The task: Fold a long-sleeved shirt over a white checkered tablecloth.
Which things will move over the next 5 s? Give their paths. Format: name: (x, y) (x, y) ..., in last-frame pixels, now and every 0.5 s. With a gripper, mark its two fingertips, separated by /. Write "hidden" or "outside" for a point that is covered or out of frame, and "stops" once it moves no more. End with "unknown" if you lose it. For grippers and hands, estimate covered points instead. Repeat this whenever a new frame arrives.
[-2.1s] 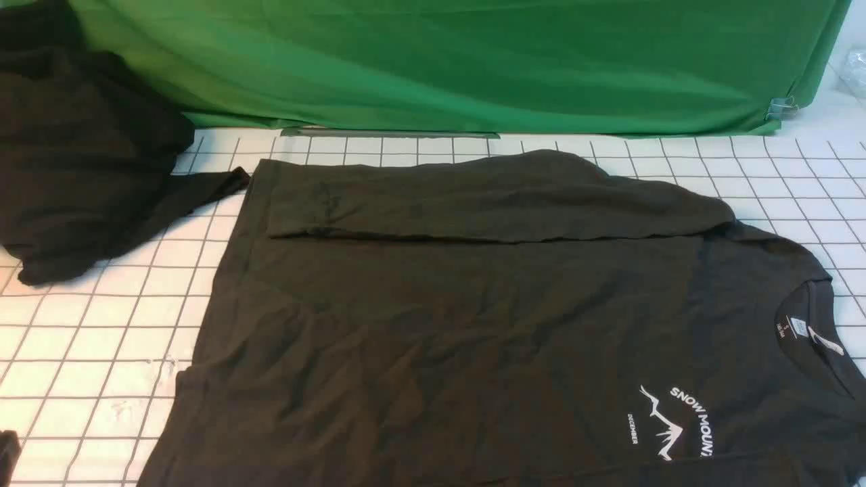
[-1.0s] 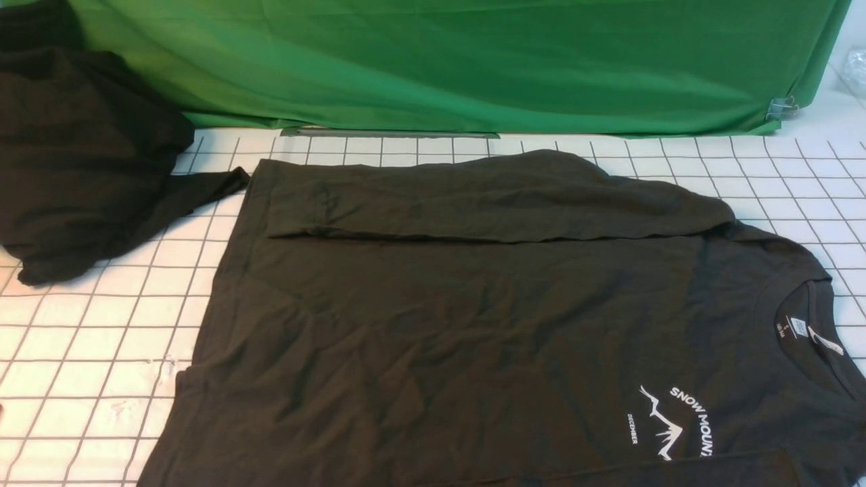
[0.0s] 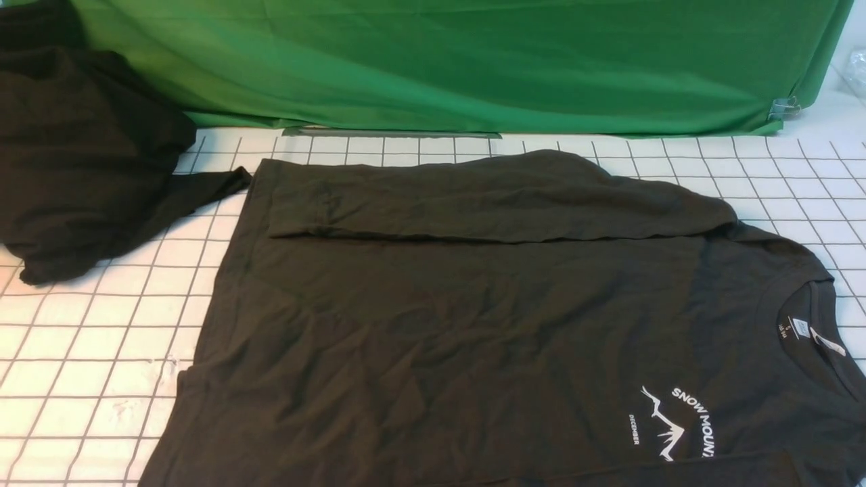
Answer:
robot's left gripper: outside outside outside outside outside outside outside outside (211, 212)/(215, 213) (256, 241)/(258, 242) (223, 219)/(257, 235)
robot's right gripper: outside (844, 330)/(845, 329) (682, 369)/(684, 368) (675, 367)/(678, 365) (672, 359)/(676, 357) (671, 358)/(676, 355) (670, 359)/(677, 354) (669, 356)/(677, 351) (665, 312)/(673, 307) (661, 301)/(671, 296) (664, 319)/(676, 313)

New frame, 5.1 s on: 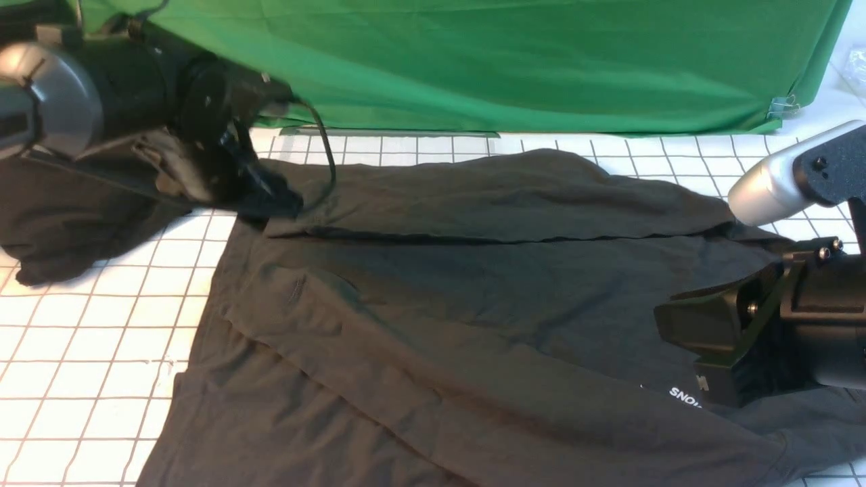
black long-sleeved shirt: (495, 338) (495, 338) (495, 338) (494, 341) (490, 349) (487, 355) (487, 355) (487, 356) (486, 357) (480, 359) (473, 364)
robot's left gripper: (218, 202)/(261, 221) (257, 197)/(296, 197) (286, 224)/(304, 223) (285, 181)/(289, 181) (226, 269)/(231, 269) (180, 434)/(207, 433) outside outside outside outside outside
robot's right gripper: (664, 319)/(676, 313) (663, 319)/(676, 313) (662, 319)/(677, 313) (664, 319)/(680, 311) (733, 303)/(735, 302) (729, 305)/(731, 305) (730, 309)/(732, 308) (735, 320)/(739, 319) (721, 477)/(727, 471) outside outside

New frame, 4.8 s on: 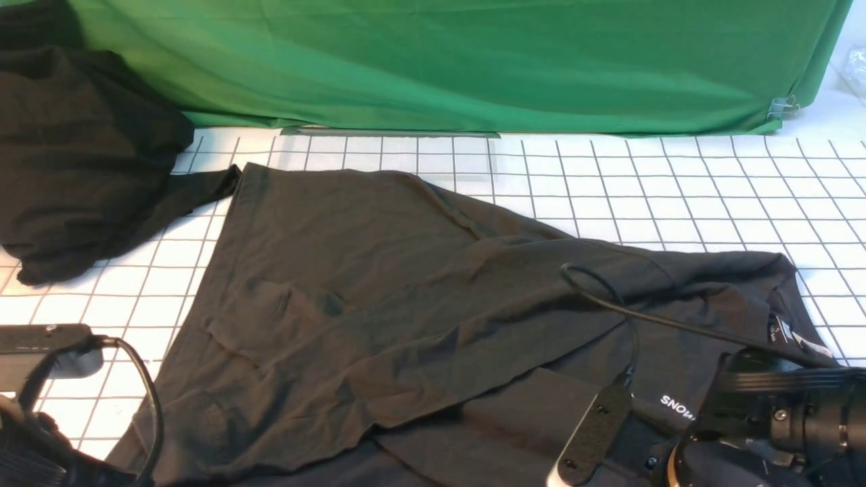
black long-sleeved shirt: (476, 361) (467, 368) (478, 315) (481, 301) (484, 287) stops
robot's left gripper: outside outside (156, 219)/(160, 219) (203, 175)/(206, 174) (198, 151)/(221, 149) (191, 136)/(211, 135) (320, 299)/(320, 299) (304, 340)/(304, 340) stops
robot's right gripper: outside outside (736, 298)/(738, 296) (642, 233)/(644, 231) (603, 227)/(632, 208) (714, 197)/(730, 190) (818, 295)/(861, 292) (758, 314)/(798, 315) (792, 298)/(793, 298) (794, 240)/(797, 239) (802, 254)/(864, 249)

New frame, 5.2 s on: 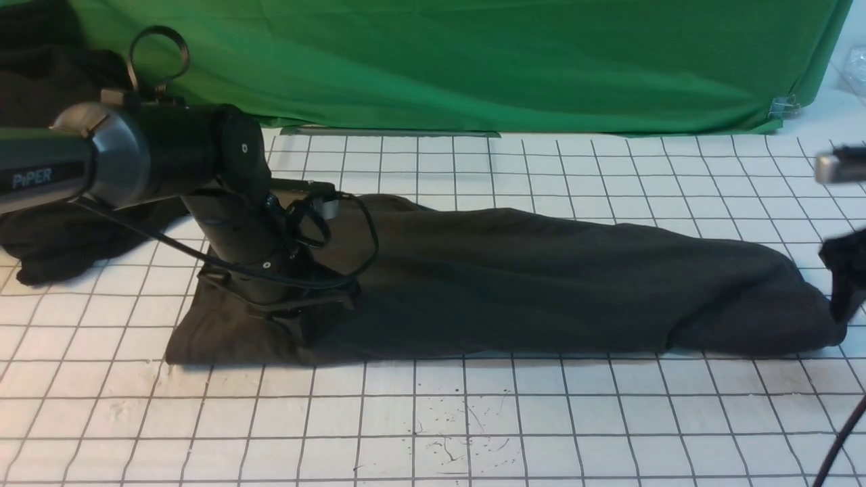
black long-sleeved shirt: (484, 285) (488, 285) (495, 285) (495, 287) (495, 287) (537, 286) (578, 282) (502, 273) (469, 276) (446, 283) (428, 288)
robot's left gripper: (310, 338)/(310, 338) (321, 333)/(322, 333) (321, 330)/(321, 330) (312, 282)/(312, 282) (272, 228)/(272, 228) (239, 215)/(240, 215) (180, 182)/(181, 182) (181, 181)/(182, 181) (181, 183)/(181, 184) (179, 188)/(179, 188) (219, 241)/(219, 241)
robot's right gripper: (841, 318)/outside (806, 322)/(855, 330) (861, 321)/outside (830, 244)/outside (781, 309)/(846, 316) (822, 317)/(826, 318) outside (587, 92)/(591, 92) (328, 207)/(332, 207) (272, 221)/(325, 221) (542, 129)/(543, 129)

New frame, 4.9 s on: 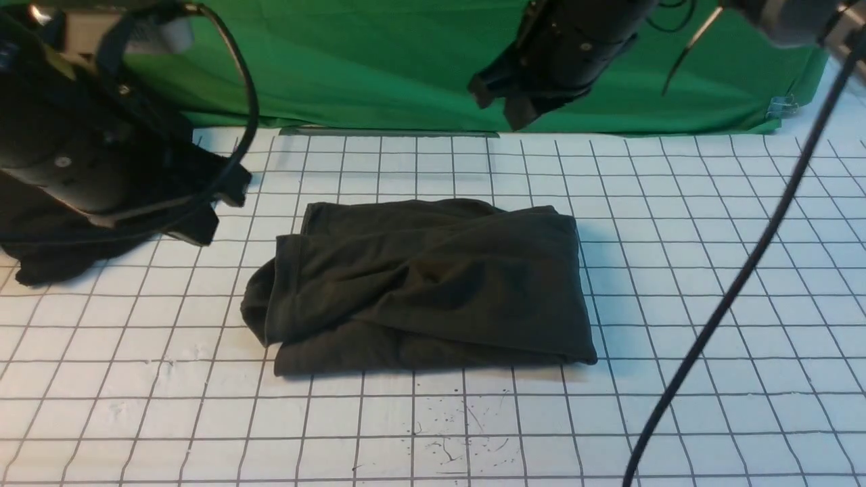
robot's left gripper: (203, 229)/(204, 229) (271, 282)/(286, 282) (293, 294)/(302, 294) (276, 237)/(277, 237) (253, 208)/(254, 207) (225, 196)/(263, 190) (388, 214)/(388, 214) (393, 329)/(393, 329) (272, 84)/(273, 84) outside outside
robot's right gripper: (512, 119)/(514, 118) (593, 211)/(593, 211) (584, 201)/(584, 201) (584, 200)/(584, 200) (569, 206)/(569, 206) (579, 213)/(579, 213) (585, 210)/(586, 209) (599, 215)/(600, 215) outside outside outside

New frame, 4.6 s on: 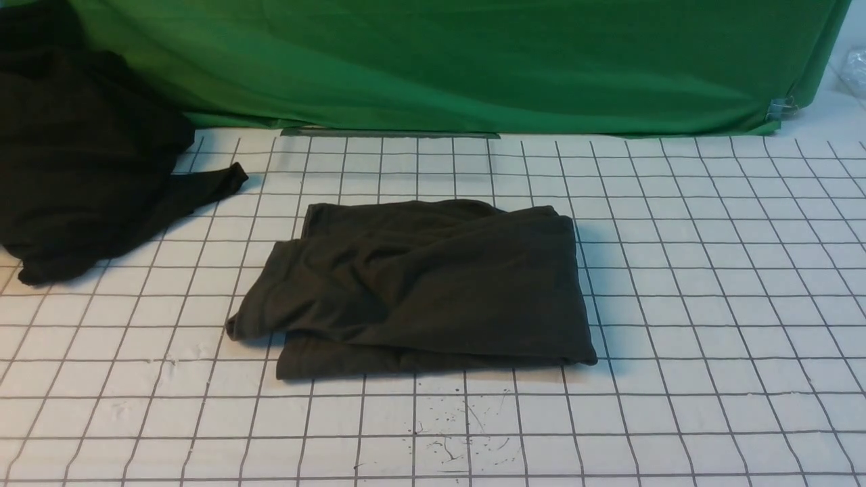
robot's left gripper: outside outside outside (0, 401)/(2, 401) outside stops

